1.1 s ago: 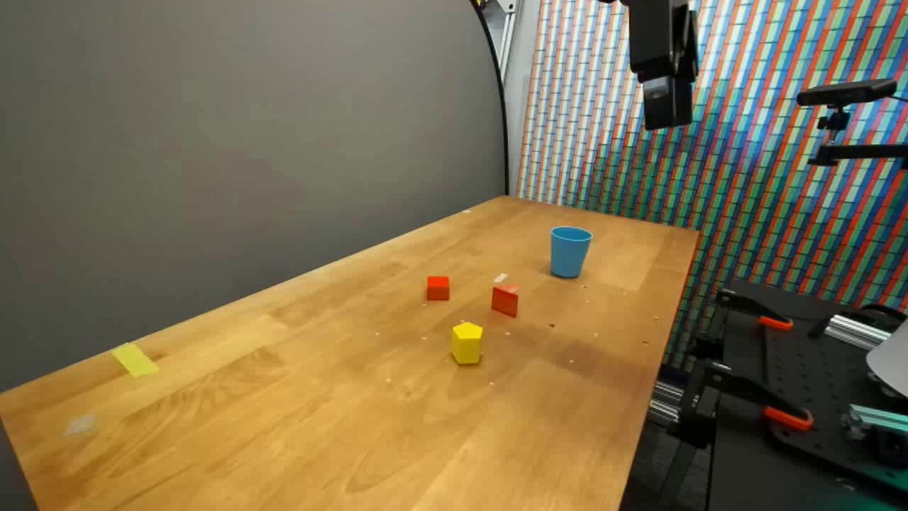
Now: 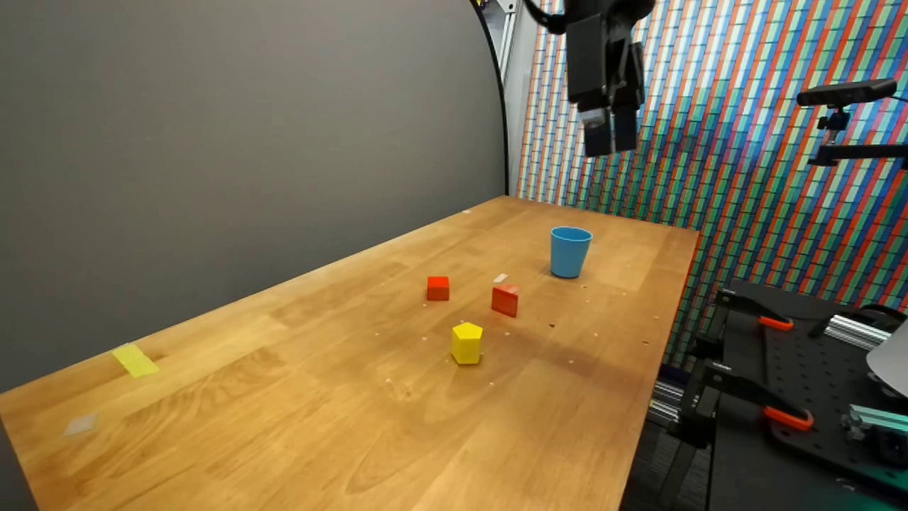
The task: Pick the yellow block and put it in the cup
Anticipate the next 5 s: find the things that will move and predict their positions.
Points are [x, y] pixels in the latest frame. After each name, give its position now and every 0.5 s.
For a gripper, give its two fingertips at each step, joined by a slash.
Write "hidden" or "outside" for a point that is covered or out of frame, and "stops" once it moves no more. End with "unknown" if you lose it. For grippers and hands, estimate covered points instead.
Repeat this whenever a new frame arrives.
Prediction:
yellow block: [467, 343] [467, 343] [467, 343] [467, 343] [468, 342] [469, 341] [475, 296] [520, 231] [562, 207] [578, 201] [580, 201]
gripper: [623, 151]/[599, 157] [517, 243]/[486, 272] [460, 282]/[424, 314] [462, 302]/[421, 329] [480, 323]/[437, 350] [488, 344]/[461, 359] [486, 317]/[461, 325] [531, 232]/[504, 233] [581, 218]/[554, 217] [590, 212]/[566, 208] [592, 211]/[569, 207]

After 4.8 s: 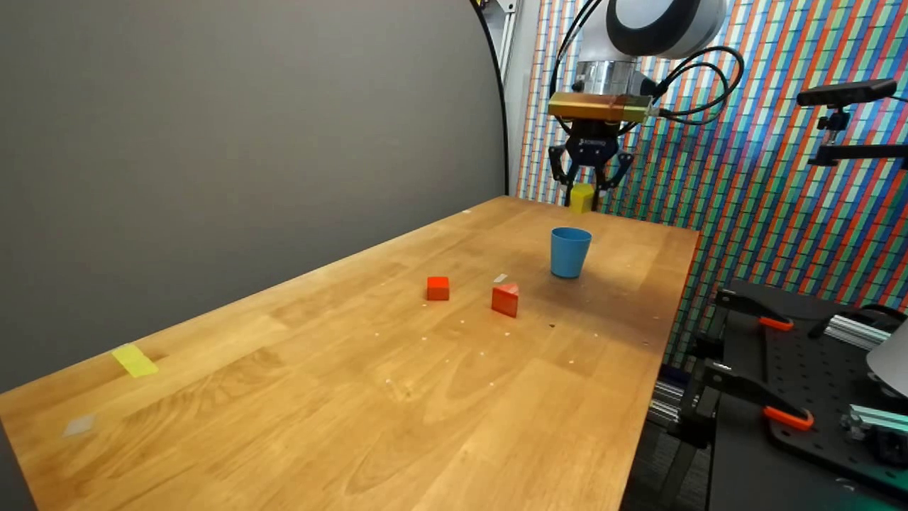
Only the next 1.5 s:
gripper: [592, 210]/[569, 206] [588, 214]/[565, 211] [580, 227]/[556, 224] [580, 225]/[532, 220]

